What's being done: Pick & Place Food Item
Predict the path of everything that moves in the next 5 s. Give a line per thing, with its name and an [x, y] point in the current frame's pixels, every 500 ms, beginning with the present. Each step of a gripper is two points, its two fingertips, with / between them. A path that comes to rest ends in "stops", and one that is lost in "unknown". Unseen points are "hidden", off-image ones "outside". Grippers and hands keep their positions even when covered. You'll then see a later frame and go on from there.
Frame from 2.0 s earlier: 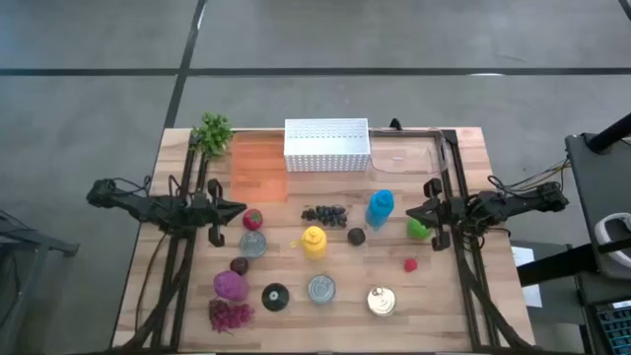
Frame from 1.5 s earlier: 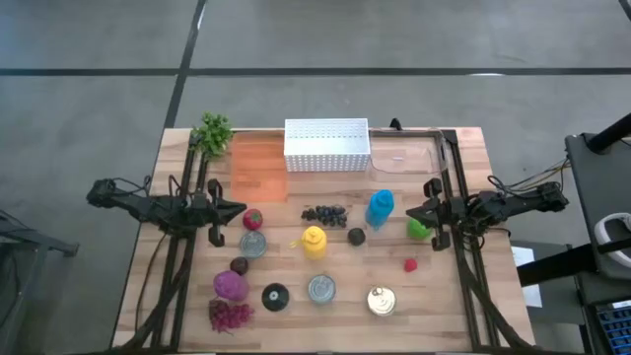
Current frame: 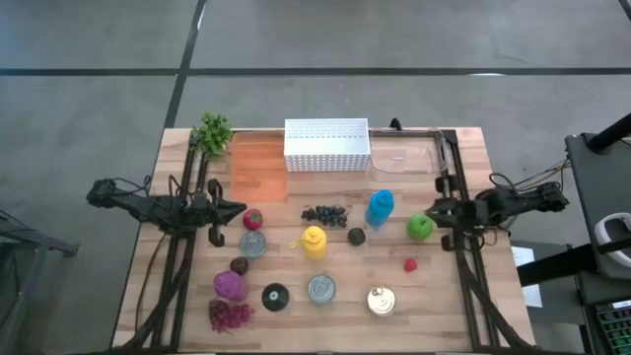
robot's right gripper: [427, 213]/[427, 213] [438, 208]/[438, 207] [434, 205]/[434, 204] [421, 210]/[421, 210] [414, 214]/[414, 214] [403, 219]/[402, 218] [392, 212]/[391, 211] [384, 211]/[384, 199] [379, 199]/[382, 187] stops

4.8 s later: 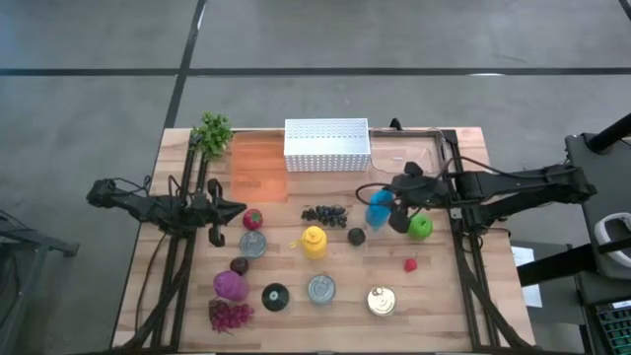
blue bottle: [380, 208] [380, 208] [380, 209] [381, 208] [382, 203] [390, 171] [408, 145] [421, 137] [423, 139] [421, 142] [420, 144]
robot's right gripper: [378, 203]/[382, 191] [380, 203]/[383, 192] [381, 199]/[382, 195] [381, 199]/[382, 195] [384, 193]/[385, 189] [398, 160]/[400, 156] [419, 124]/[422, 123] [433, 120]/[437, 120] [432, 121]/[436, 121] [428, 125]/[431, 125] [427, 125]/[431, 125]

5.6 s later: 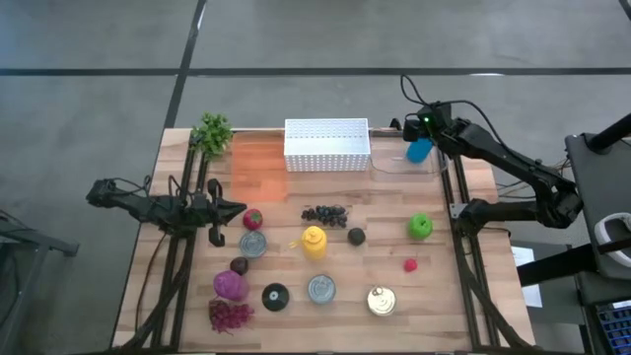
robot's left gripper: [246, 206]/[247, 208] [246, 206]/[247, 208] [246, 206]/[246, 208] [242, 200]/[242, 201] [247, 194]/[247, 196] [258, 195]/[259, 197] stops
robot's right gripper: [423, 125]/[434, 125] [423, 118]/[436, 117] [412, 130]/[420, 126] [392, 160]/[394, 158] [381, 185]/[381, 185] [373, 201]/[373, 201] [372, 227]/[372, 227] [383, 262]/[383, 262] [390, 281]/[390, 281] [387, 288]/[387, 288] [388, 289]/[388, 289]

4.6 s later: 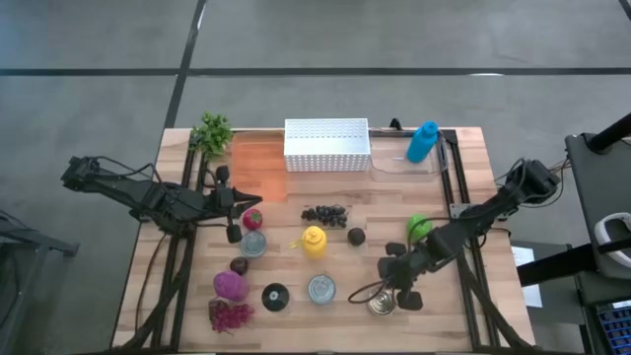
tin can with gold lid: [381, 301] [381, 301] [381, 301] [381, 301] [381, 300] [381, 300] [381, 299] [384, 294] [386, 290] [389, 286] [392, 287]
robot's right gripper: [387, 289]/[387, 288] [388, 289]/[388, 289] [388, 289]/[388, 289] [385, 291]/[385, 291] [388, 289]/[388, 289] [388, 288]/[388, 288] [388, 287]/[388, 287] [390, 284]/[390, 284] [388, 278]/[388, 278] [393, 275]/[393, 275] [399, 266]/[399, 266]

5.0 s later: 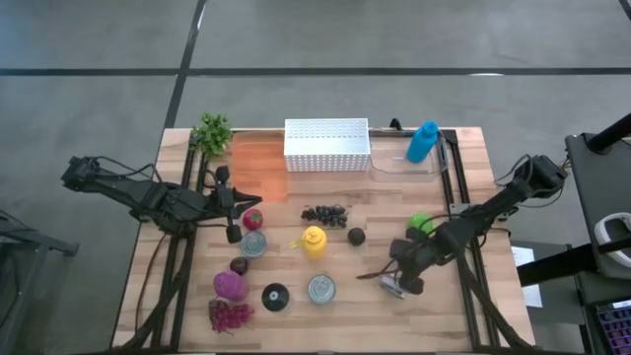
robot's left gripper: [262, 198]/[262, 200] [262, 198]/[262, 200] [262, 198]/[262, 200] [262, 198]/[263, 200] [264, 218]/[264, 220] [263, 227]/[262, 229] [258, 243]/[257, 245] stops
robot's right gripper: [399, 266]/[399, 266] [409, 263]/[409, 263] [415, 276]/[415, 276] [401, 279]/[402, 277] [399, 282]/[404, 273] [398, 284]/[405, 271] [397, 286]/[407, 269] [396, 288]/[407, 268] [396, 290]/[408, 269] stops

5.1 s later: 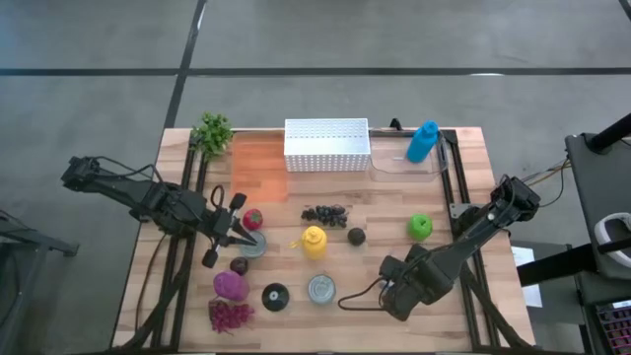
tin can with gold lid: [393, 285] [393, 285] [393, 285] [393, 285] [391, 282] [383, 273] [378, 252] [373, 238] [372, 220] [367, 201] [348, 183]
robot's left gripper: [257, 243]/[256, 245] [257, 243]/[256, 245] [257, 243]/[256, 245] [257, 243]/[256, 245] [257, 243]/[256, 245] [257, 243]/[256, 245] [257, 243]/[256, 245] [257, 243]/[256, 245] [257, 243]/[256, 245] [257, 243]/[256, 245] [262, 226]/[262, 229]
robot's right gripper: [394, 295]/[406, 272] [393, 293]/[404, 271] [391, 294]/[400, 273] [393, 289]/[398, 278] [388, 286]/[393, 275] [381, 279]/[386, 267] [373, 257]/[380, 245] [369, 243]/[377, 231] [372, 227]/[380, 214] [367, 207]/[374, 195] [345, 185]/[350, 173]

